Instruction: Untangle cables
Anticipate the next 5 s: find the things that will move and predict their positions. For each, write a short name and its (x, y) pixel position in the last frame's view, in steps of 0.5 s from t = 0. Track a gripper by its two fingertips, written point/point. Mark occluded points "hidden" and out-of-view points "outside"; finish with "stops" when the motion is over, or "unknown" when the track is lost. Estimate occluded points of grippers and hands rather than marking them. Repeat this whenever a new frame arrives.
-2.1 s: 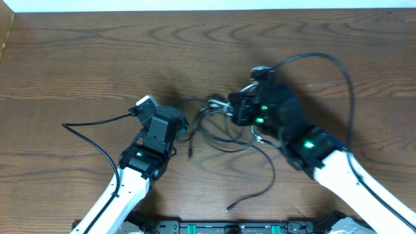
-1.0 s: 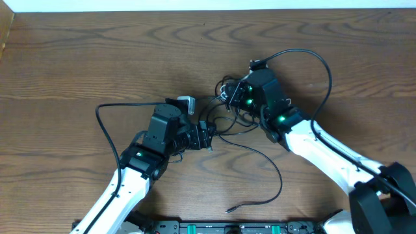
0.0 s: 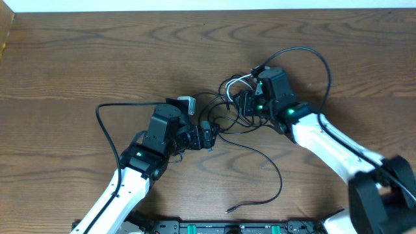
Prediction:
robot's right gripper: (235, 98)/(248, 98) (236, 99)/(251, 99) (244, 95)/(262, 96) (239, 98)/(256, 98) (241, 94)/(261, 95) (241, 96)/(259, 97) (241, 89)/(258, 90) (236, 92)/(254, 93) (235, 98)/(252, 99) (236, 99)/(255, 99) (239, 98)/(258, 100)

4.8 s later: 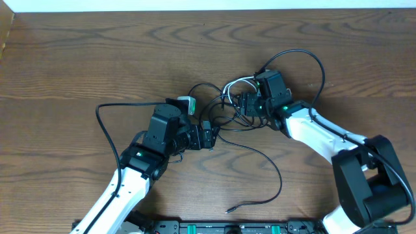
black cable: (236, 120) (236, 118) (238, 118) (239, 119) (238, 118) (238, 118) (238, 118) (239, 120) (241, 124) (239, 124) (239, 129)
white cable: (251, 90) (251, 90) (255, 92) (258, 96) (258, 97) (259, 98) (258, 97) (259, 93) (260, 88) (261, 97) (248, 94)
robot's right gripper: (239, 100)/(258, 100) (238, 98)/(257, 99) (251, 98)/(256, 99) (245, 86)/(263, 89) (224, 96)/(241, 95) (228, 90)/(238, 89) (233, 89)/(234, 89) (225, 80)/(225, 80) (253, 55)/(253, 55) (245, 48)/(245, 48) (235, 65)/(235, 65)

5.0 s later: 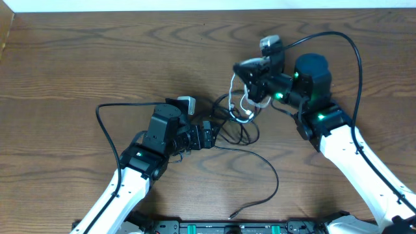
black cable: (239, 129) (235, 124) (235, 124) (235, 117) (235, 111) (229, 109) (233, 114) (234, 114) (231, 113) (226, 114) (218, 118)
white cable: (248, 94) (254, 95) (241, 96) (247, 82) (254, 69) (252, 73) (253, 87) (256, 88) (252, 90) (248, 94) (241, 105)
robot's left gripper: (193, 125)/(220, 127) (193, 125)/(220, 127) (193, 125)/(220, 127) (193, 125)/(220, 127) (193, 125)/(220, 127) (193, 125)/(220, 127) (196, 118)/(222, 118) (210, 102)/(237, 104) (215, 93)/(232, 93) (216, 88)/(217, 88) (205, 95)/(206, 95)
robot's right gripper: (235, 65)/(235, 65) (235, 57)/(235, 57) (216, 58)/(216, 58) (198, 58)/(198, 58) (257, 16)/(257, 16) (241, 26)/(241, 26) (234, 52)/(234, 52) (238, 50)/(238, 50) (233, 60)/(233, 60) (234, 67)/(234, 67) (248, 96)/(264, 94)

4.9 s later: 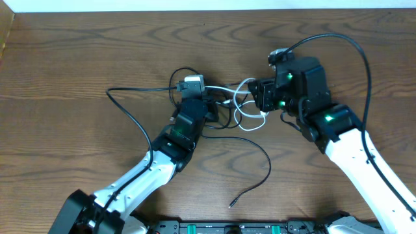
black cable: (218, 117) (214, 122) (211, 123) (206, 123) (205, 122) stops
white cable: (244, 105) (231, 107) (231, 110) (230, 114) (238, 113) (248, 111) (255, 116) (263, 121) stops
robot's left gripper: (207, 90)/(208, 90) (202, 104)/(203, 104) (200, 108)/(201, 108) (196, 97)/(197, 96) (192, 99)/(193, 99) (222, 98)/(223, 98) (247, 119)/(250, 119) (239, 123)/(256, 122) stops
robot's right gripper: (249, 87)/(264, 85) (230, 115)/(246, 116) (223, 124)/(232, 127) (222, 121)/(230, 124) (235, 121)/(244, 125) (251, 107)/(279, 115) (293, 117)/(322, 134) (285, 117)/(312, 136) (277, 115)/(299, 129) (270, 121)/(289, 127) (277, 118)/(280, 119)

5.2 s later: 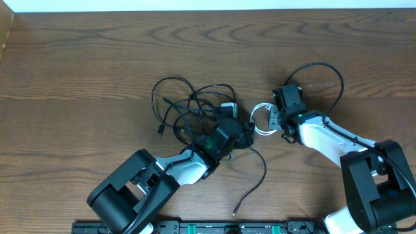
white cable: (265, 119) (278, 115) (310, 107) (324, 112) (326, 113) (326, 113) (324, 105) (355, 106) (398, 113) hidden hidden
robot's left gripper: (237, 126)/(254, 125) (236, 126)/(254, 125) (245, 117)/(267, 121) (232, 105)/(260, 115) (207, 103)/(240, 111) (194, 106)/(228, 112) (193, 108)/(226, 114) (187, 117)/(220, 124) stops
robot's right gripper: (281, 118)/(282, 118) (293, 117)/(293, 117) (328, 103)/(328, 103) (339, 116)/(339, 116) (328, 124)/(345, 135) (331, 113)/(350, 127) (336, 109)/(336, 109) (367, 112)/(367, 112) outside outside outside

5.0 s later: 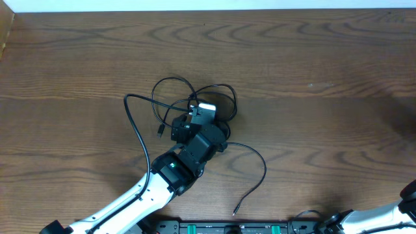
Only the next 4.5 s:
black cable: (203, 121) (203, 121) (203, 121) (203, 121) (203, 121) (203, 121) (203, 121) (203, 122) (223, 106) (258, 107)
robot's left gripper: (187, 117)/(220, 124) (187, 117)/(220, 124) (187, 117)/(220, 124) (187, 117)/(220, 124) (187, 117)/(220, 124) (180, 112)/(214, 116) (116, 133)/(149, 115) (108, 142)/(140, 122) (117, 144)/(149, 126) (146, 133)/(176, 120)
robot's right gripper: outside outside outside (399, 103)/outside (410, 77)/outside (314, 72)/(339, 85) (222, 96)/(247, 89) (189, 124)/(199, 119) (222, 78)/(222, 78) (272, 65)/(272, 65)

